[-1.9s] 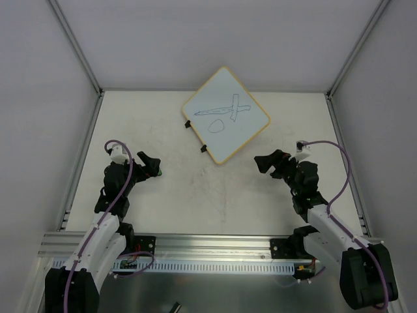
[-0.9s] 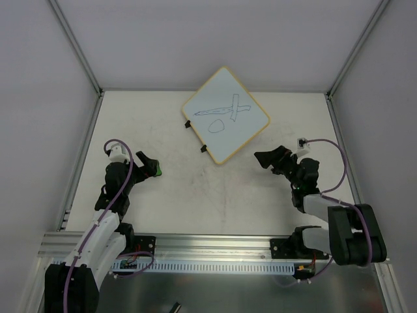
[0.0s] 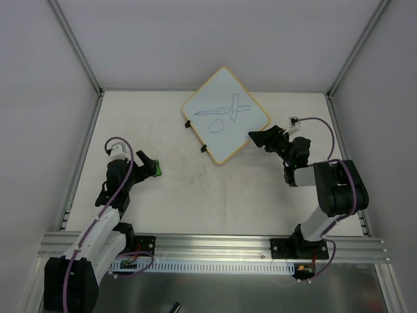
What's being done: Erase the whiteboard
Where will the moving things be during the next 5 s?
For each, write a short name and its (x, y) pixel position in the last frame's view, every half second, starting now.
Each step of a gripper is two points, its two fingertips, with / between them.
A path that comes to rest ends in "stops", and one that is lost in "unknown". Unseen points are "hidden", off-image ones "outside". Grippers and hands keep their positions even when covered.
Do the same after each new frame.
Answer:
green eraser: (156, 168) (156, 168) (156, 168) (156, 168) (156, 168) (156, 168) (156, 168) (156, 168) (156, 167) (168, 137) (190, 103)
left gripper: (156, 162)/(154, 174) (156, 164)/(151, 173) (158, 162)/(146, 170) (160, 162)/(145, 168) (161, 164)/(146, 169) (163, 166)/(148, 170) (162, 166)/(149, 169) (162, 167)/(150, 169) (161, 165)/(152, 167) (172, 136)/(164, 138) (194, 102)/(186, 104)
right gripper: (248, 133)/(258, 146) (248, 129)/(258, 142) (247, 130)/(257, 142) (247, 129)/(253, 136) stops

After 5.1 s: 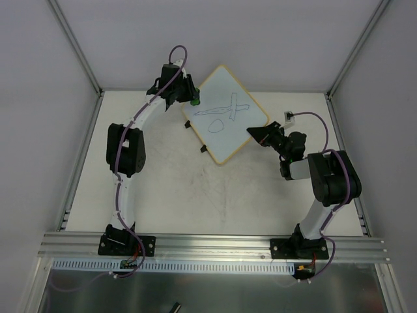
green eraser: (195, 96) (202, 92) (203, 95) (205, 95) (210, 93) (215, 94) (221, 96) (234, 99) (244, 104) (245, 102) (229, 94)
left gripper: (198, 96)/(191, 97) (205, 92)/(198, 92) (206, 95)/(199, 95) (209, 95)/(201, 95) (213, 94)/(206, 93) (218, 95)/(211, 93) (224, 97)/(218, 95) (237, 101)/(231, 98) (247, 106)/(241, 102) (248, 104)/(242, 100) (232, 96)/(225, 93)

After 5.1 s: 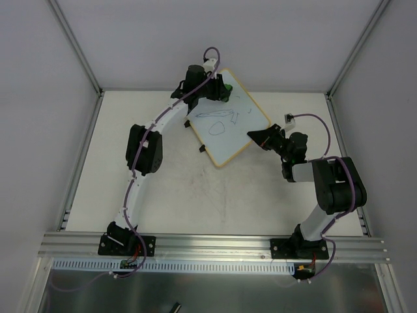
green eraser: (226, 93) (210, 93) (213, 92) (224, 92) (238, 95) (245, 100) (237, 99) (214, 98) (202, 101) (200, 102) (210, 101)
left gripper: (229, 94)/(222, 91) (213, 93)/(206, 93) (216, 93)/(209, 92) (228, 93)/(221, 91) (241, 97)/(234, 94) (249, 101)/(242, 98) (240, 100)/(233, 98) (217, 98)/(210, 98) (205, 101)/(198, 102) (203, 101)/(196, 103) (213, 101)/(206, 101)

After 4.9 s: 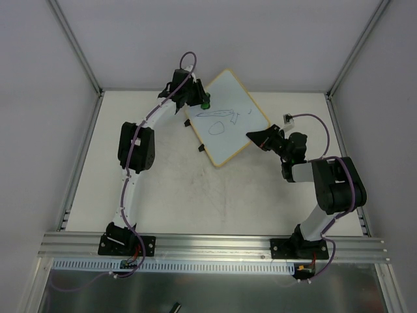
green eraser: (205, 101) (227, 102) (239, 107) (250, 115) (250, 118) (245, 114) (222, 106) (201, 112) (195, 117) (196, 117) (205, 113)
left gripper: (208, 101)/(201, 101) (230, 103)/(223, 100) (242, 109)/(236, 105) (251, 118)/(247, 113) (252, 121)/(248, 115) (248, 116)/(242, 111) (225, 107)/(218, 105) (205, 111)/(197, 112) (198, 116)/(192, 119) (198, 115)/(192, 119) (208, 111)/(202, 114)

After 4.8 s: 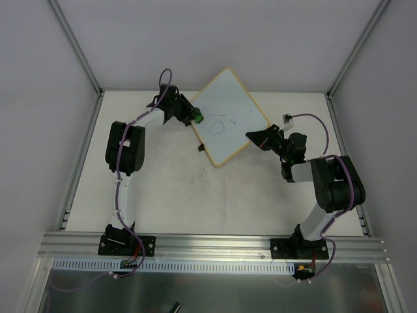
green eraser: (197, 115) (217, 109) (233, 108) (246, 112) (251, 117) (248, 120) (226, 117) (212, 121) (206, 125) (206, 126) (210, 125)
left gripper: (199, 113)/(194, 117) (221, 109)/(214, 110) (236, 109)/(229, 107) (249, 114)/(243, 110) (253, 119)/(248, 114) (251, 122)/(245, 117) (230, 118)/(222, 116) (215, 121)/(208, 122) (210, 124)/(203, 127) (209, 125)/(202, 127) (213, 124)/(206, 126)

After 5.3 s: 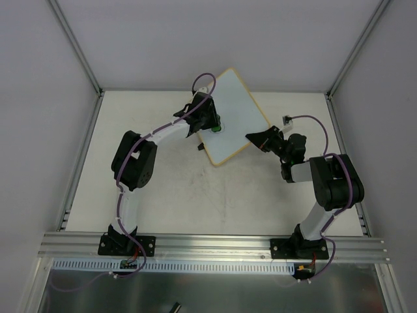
green eraser: (216, 123) (225, 123) (232, 126) (235, 129) (230, 131) (214, 134) (205, 136) (205, 136) (205, 136) (206, 135) (208, 132)
left gripper: (219, 123)/(212, 124) (228, 123)/(221, 122) (235, 127)/(228, 125) (238, 130)/(231, 129) (234, 131)/(226, 131) (217, 133)/(210, 135) (208, 134)/(202, 138) (207, 134)/(201, 138) (207, 134)/(201, 138) (209, 133)/(202, 137) (212, 131)/(204, 134)

